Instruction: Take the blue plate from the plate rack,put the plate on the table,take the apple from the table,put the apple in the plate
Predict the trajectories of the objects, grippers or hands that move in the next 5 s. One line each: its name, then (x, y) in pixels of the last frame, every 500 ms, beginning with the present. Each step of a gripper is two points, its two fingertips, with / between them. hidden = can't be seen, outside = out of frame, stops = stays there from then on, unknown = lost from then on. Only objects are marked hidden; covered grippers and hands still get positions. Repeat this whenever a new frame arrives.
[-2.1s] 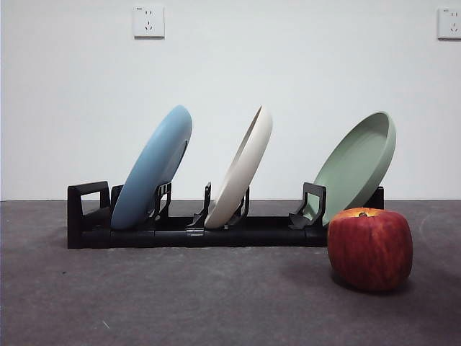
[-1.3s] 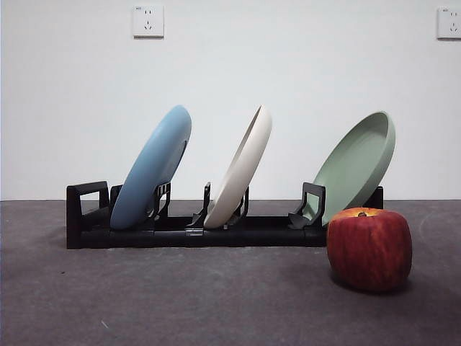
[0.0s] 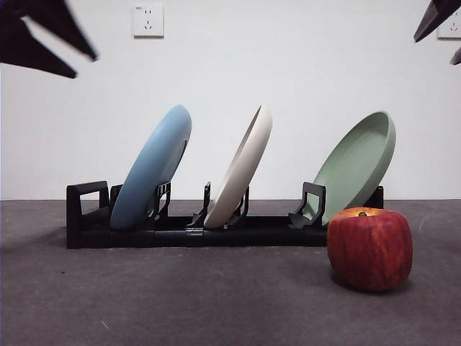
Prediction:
blue plate: (151, 167) (151, 167) (153, 150) (145, 63) (99, 17) (107, 79) (154, 233) (157, 269) stops
red apple: (370, 249) (370, 249) (370, 249) (370, 249) (370, 249) (370, 249) (370, 249) (370, 249) (370, 249) (369, 247) (279, 158)
left gripper: (76, 76)/(97, 59) (151, 109)/(183, 92) (166, 108)/(190, 104) (169, 37)/(187, 39) outside (163, 61)/(167, 68) (201, 241)/(206, 254) (192, 285)/(194, 301) outside outside outside
right gripper: (415, 42)/(451, 63) (417, 45)/(454, 68) (416, 45)/(453, 68) (417, 45)/(453, 68) (417, 45)/(454, 68) (418, 45)/(454, 68) (418, 47)/(454, 71) (394, 57)/(438, 87) (343, 134)/(415, 154) (330, 286)/(403, 266) (237, 183)/(306, 172)

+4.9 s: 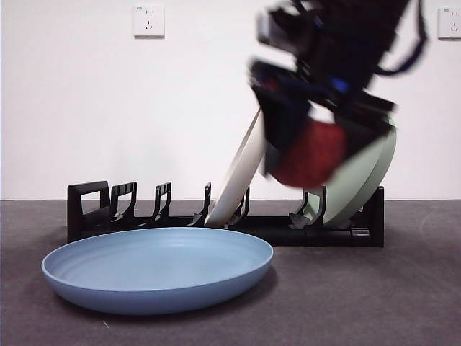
red apple: (307, 152) (175, 181) (173, 239) (164, 239) stops
right gripper: (266, 177)/(333, 166) (130, 210)/(202, 197) (134, 268)/(202, 255) (130, 212)/(211, 214) (193, 18)/(261, 55) outside (377, 74)/(381, 82) stops

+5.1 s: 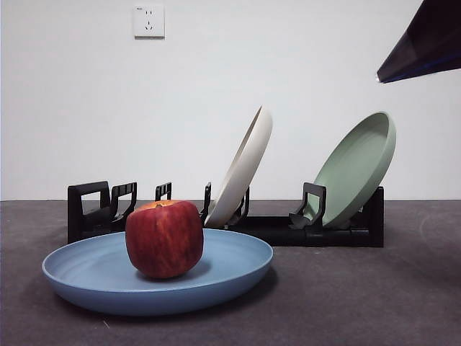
right gripper: (377, 74)/(381, 82) (422, 53)/(426, 61) outside outside outside outside outside outside outside outside outside

